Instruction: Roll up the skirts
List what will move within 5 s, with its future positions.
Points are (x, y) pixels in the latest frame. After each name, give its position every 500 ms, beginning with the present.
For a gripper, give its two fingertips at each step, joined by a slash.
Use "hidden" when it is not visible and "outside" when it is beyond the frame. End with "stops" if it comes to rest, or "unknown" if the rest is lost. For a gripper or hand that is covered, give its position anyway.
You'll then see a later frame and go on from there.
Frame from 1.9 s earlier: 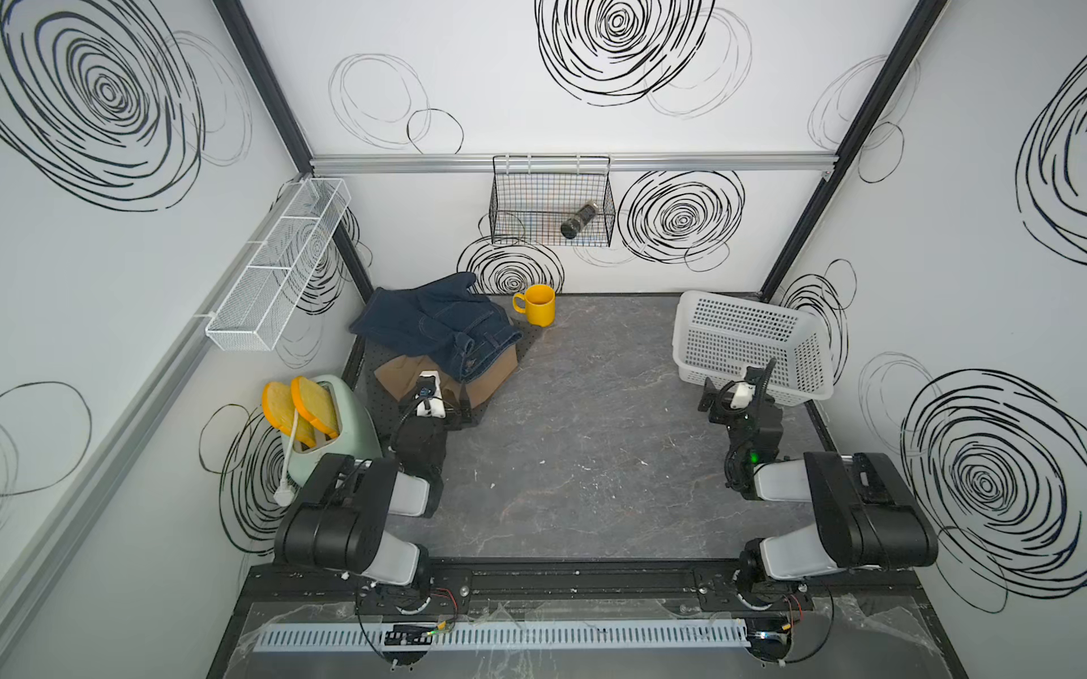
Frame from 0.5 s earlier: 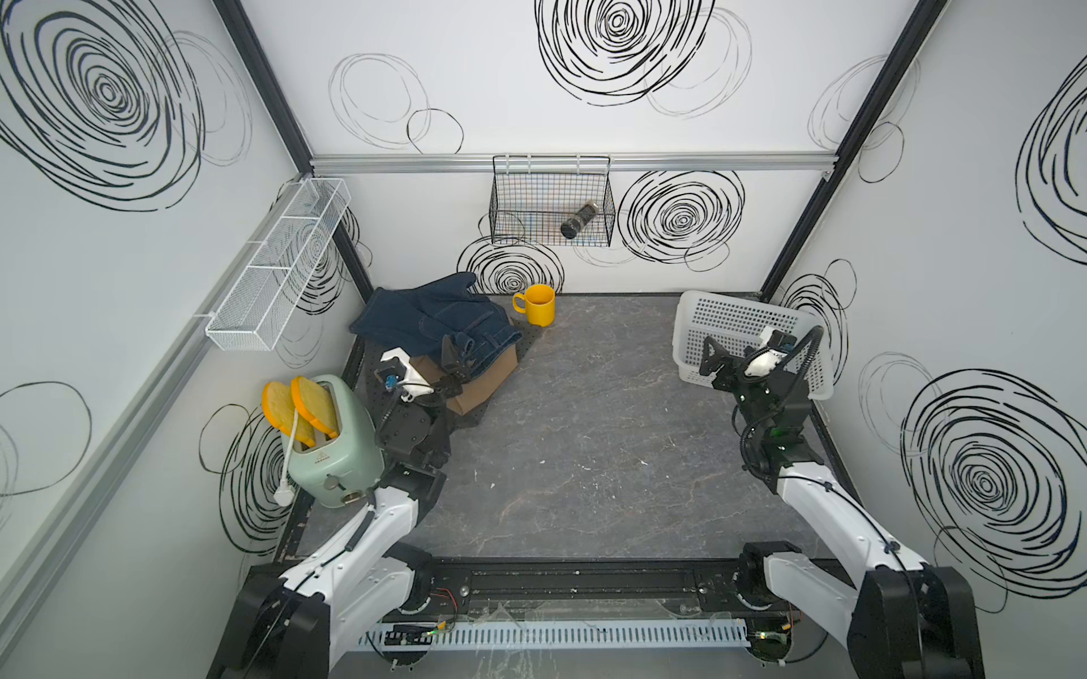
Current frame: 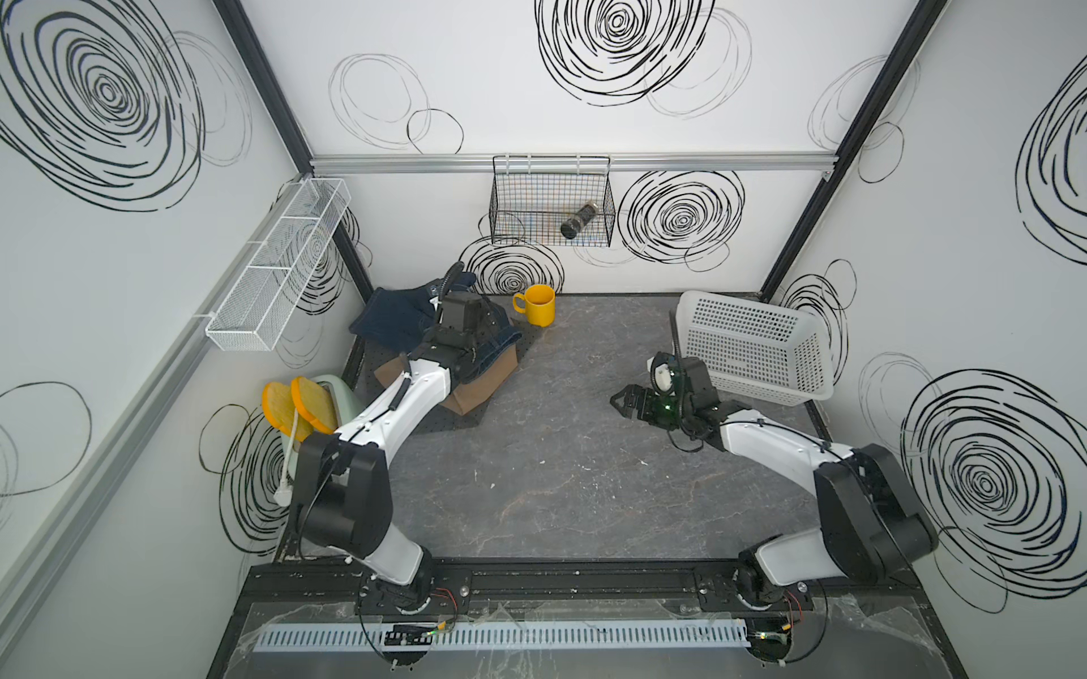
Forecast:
blue denim skirt: (437, 324) (436, 323) (435, 321) (455, 319) (555, 372) (583, 372) (600, 365) (598, 367) (587, 373) (577, 372) (574, 371)
left gripper: (455, 323)/(489, 323) (458, 327)/(483, 329) (461, 332)/(476, 335) (482, 300)/(491, 306) (553, 286)/(556, 293) (599, 287)/(599, 297) (608, 288)/(608, 298) (599, 293)/(599, 303) (582, 304)/(582, 314) (574, 310)/(574, 320) (558, 325)/(560, 336)
right gripper: (613, 399)/(622, 412) (616, 402)/(625, 416) (619, 405)/(629, 420) (642, 377)/(656, 394) (651, 353)/(662, 383) (652, 347)/(661, 383) (646, 357)/(653, 398) (631, 397)/(637, 438) (603, 403)/(605, 441) (579, 394)/(581, 426) (591, 385)/(601, 402)

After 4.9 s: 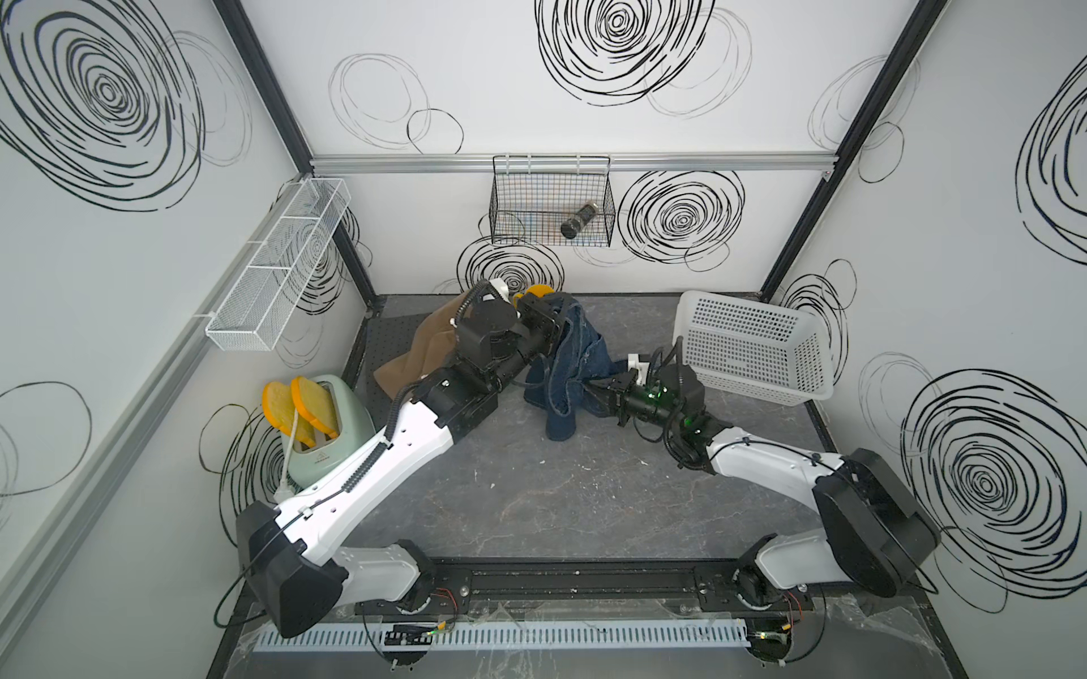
blue denim skirt: (571, 367) (585, 390) (599, 413) (608, 425) (610, 426) (610, 424) (607, 423) (603, 423) (603, 423) (602, 415) (596, 412)
left gripper: (560, 316)/(562, 326) (551, 365)/(552, 376) (541, 413)/(541, 426) (532, 422)/(532, 438) (539, 390)/(540, 405) (551, 362)/(554, 376) (538, 351)/(540, 366) (521, 362)/(521, 378) (535, 440)/(535, 453) (539, 442)/(540, 454) (577, 441)/(576, 452)
right gripper: (584, 382)/(594, 399) (618, 397)/(627, 412) (651, 412)/(660, 426) (673, 428)/(679, 442) (679, 441)/(685, 456) (680, 448)/(685, 463) (679, 448)/(683, 463) (676, 447)/(681, 461) (678, 452)/(681, 465) (671, 460)/(674, 474) (653, 462)/(655, 478)

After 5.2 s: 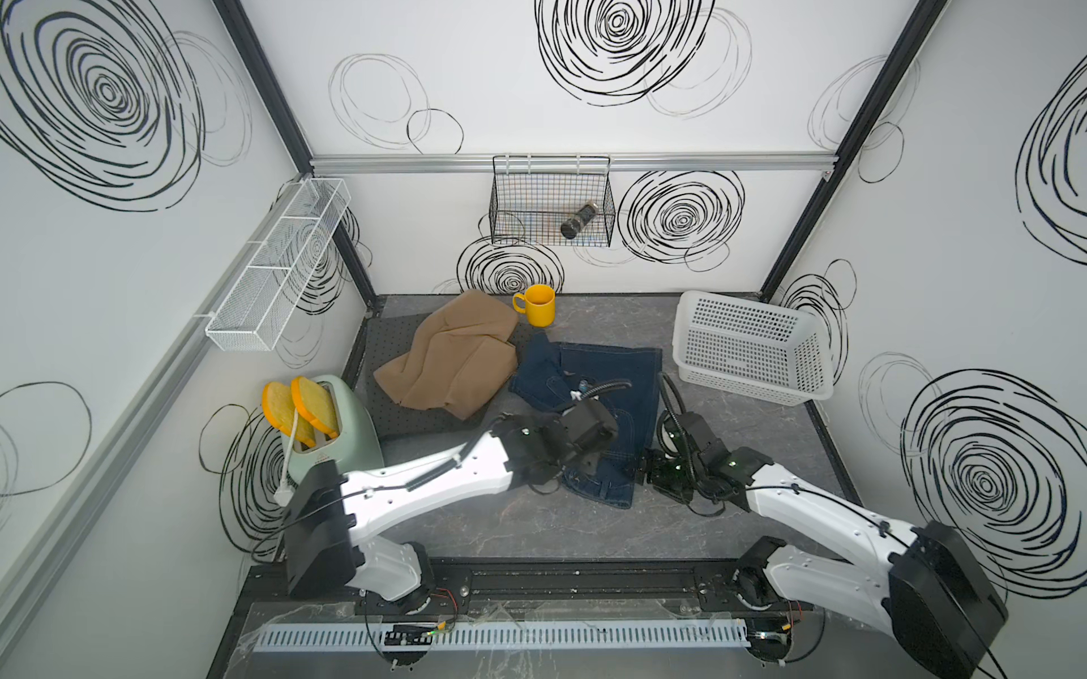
blue denim skirt: (593, 412) (597, 417) (597, 418) (596, 420) (594, 421) (597, 426) (599, 431) (567, 435) (573, 435) (587, 433) (591, 438)
left gripper: (605, 440)/(601, 450) (605, 430)/(599, 440) (593, 418)/(585, 430) (559, 399)/(552, 411) (525, 380)/(520, 392) (517, 393)/(512, 404) (508, 407)/(505, 417) (462, 385)/(458, 395) (516, 346)/(510, 355) (566, 334)/(553, 345) (558, 344)/(538, 361)
right gripper: (642, 462)/(644, 477) (627, 463)/(646, 488) (620, 470)/(632, 492) (619, 464)/(636, 491) (618, 458)/(640, 491) (624, 467)/(646, 497) (630, 475)/(652, 504) (623, 484)/(638, 501) (649, 480)/(657, 494) (663, 482)/(672, 497) (659, 486)/(668, 500)

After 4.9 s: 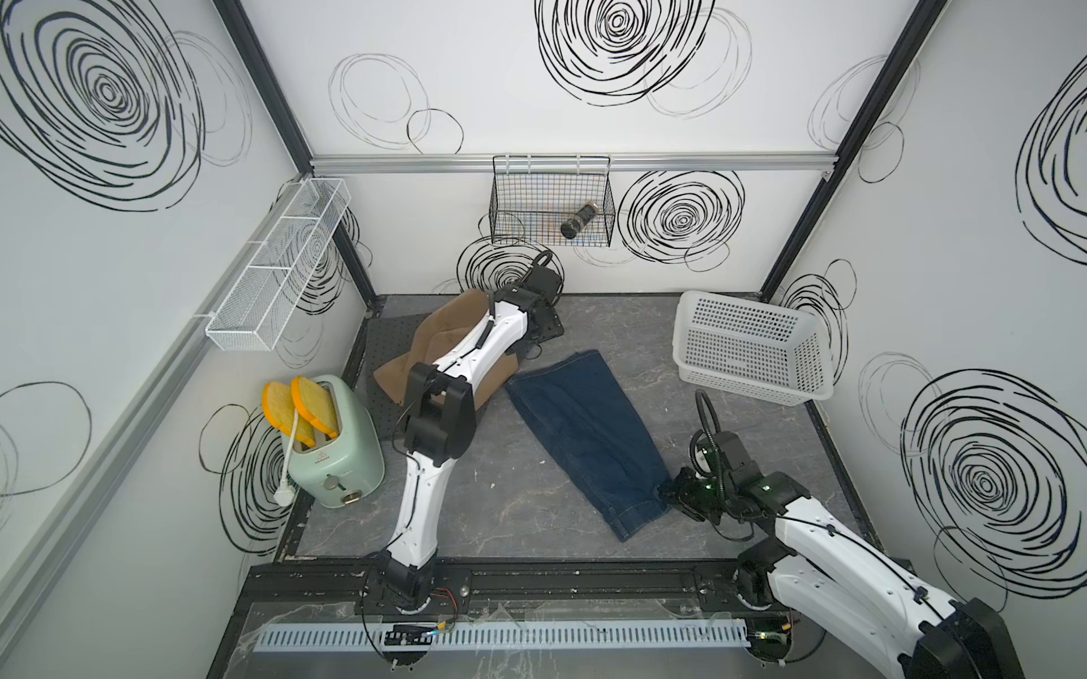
blue denim skirt: (591, 438) (593, 438) (598, 438) (579, 439) (573, 440) (572, 440) (568, 446) (559, 457) (558, 457) (560, 450) (564, 446)
left gripper: (560, 333)/(537, 350) (549, 390)/(542, 407) (540, 388)/(535, 402) (506, 413)/(503, 426) (522, 389)/(520, 411) (571, 433)/(567, 452) (582, 481)/(579, 496) (549, 494)/(547, 509) (563, 506)/(560, 523) (581, 503)/(574, 513) (588, 516)/(571, 516)
right gripper: (661, 487)/(669, 501) (654, 482)/(664, 497) (655, 486)/(666, 500) (650, 474)/(659, 490) (649, 472)/(657, 487) (648, 473)/(656, 489) (644, 475)/(654, 491) (628, 489)/(639, 501) (620, 501)/(628, 513) (632, 494)/(642, 507) (632, 494)/(647, 504)

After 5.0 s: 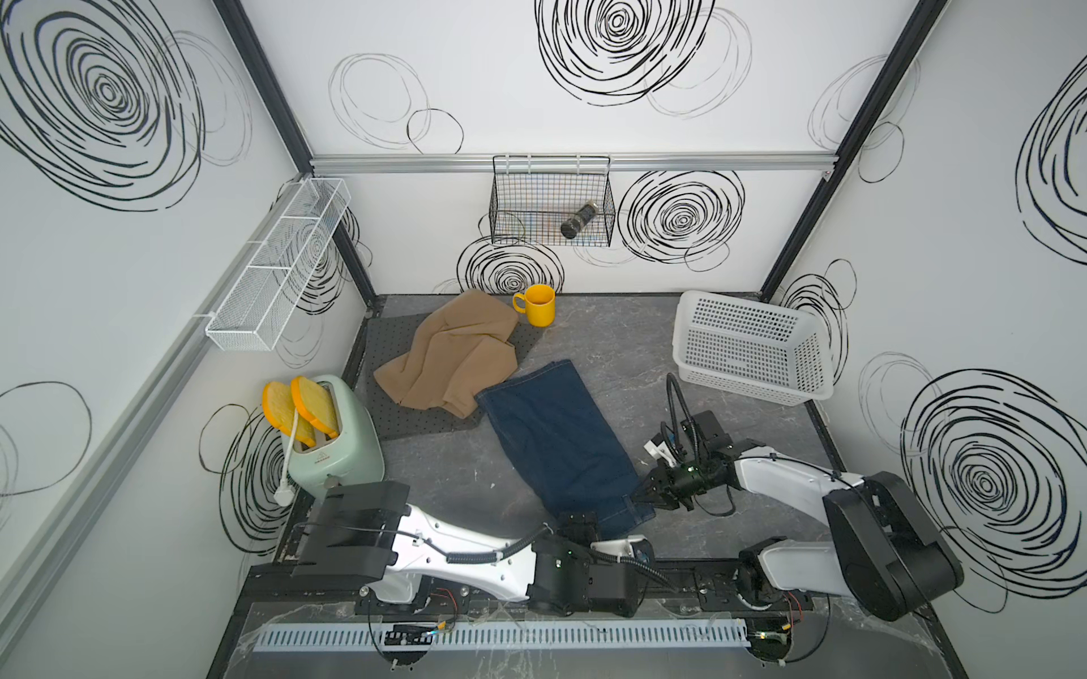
blue denim skirt: (564, 446) (566, 445) (567, 445) (571, 453) (572, 458) (570, 464) (570, 471) (571, 468) (569, 453) (567, 440) (567, 439)
left gripper: (588, 516)/(571, 516) (593, 518)/(574, 517) (598, 521)/(574, 519) (600, 522)/(587, 532) (602, 525)/(593, 540) (604, 536)/(594, 551) (604, 562)/(592, 573) (594, 553)/(582, 558) (589, 518)/(575, 518) (602, 496)/(584, 495) (611, 500)/(589, 499)
right gripper: (632, 494)/(647, 504) (636, 490)/(649, 502) (639, 487)/(650, 501) (635, 464)/(649, 481) (626, 461)/(642, 478) (629, 474)/(642, 487) (622, 492)/(635, 501) (616, 494)/(628, 502) (617, 474)/(628, 482) (617, 453)/(628, 462) (617, 454)/(629, 462)

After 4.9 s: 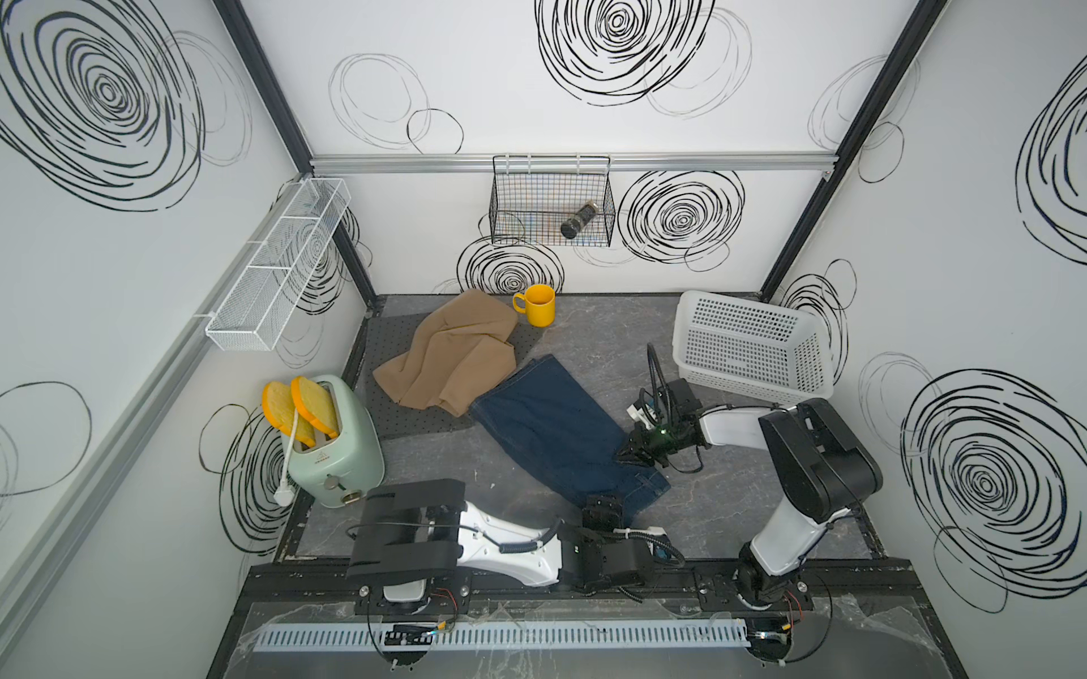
blue denim skirt: (567, 440) (565, 436) (560, 434) (554, 434) (551, 434) (549, 433) (546, 430) (546, 425) (556, 428) (567, 442) (577, 455)
left gripper: (615, 501)/(591, 499) (601, 500)/(584, 499) (572, 469)/(563, 477) (541, 449)/(538, 464) (536, 447)/(534, 460) (544, 433)/(542, 448) (578, 447)/(575, 464) (617, 462)/(613, 479) (618, 439)/(615, 456) (612, 451)/(606, 465) (606, 462)/(598, 472)
right gripper: (617, 453)/(628, 462) (617, 454)/(630, 463) (618, 449)/(629, 459) (624, 441)/(640, 454) (605, 433)/(620, 446) (585, 429)/(597, 441) (583, 430)/(596, 441) (595, 430)/(606, 442) (614, 430)/(624, 445) (620, 438)/(627, 455) (625, 445)/(630, 463)

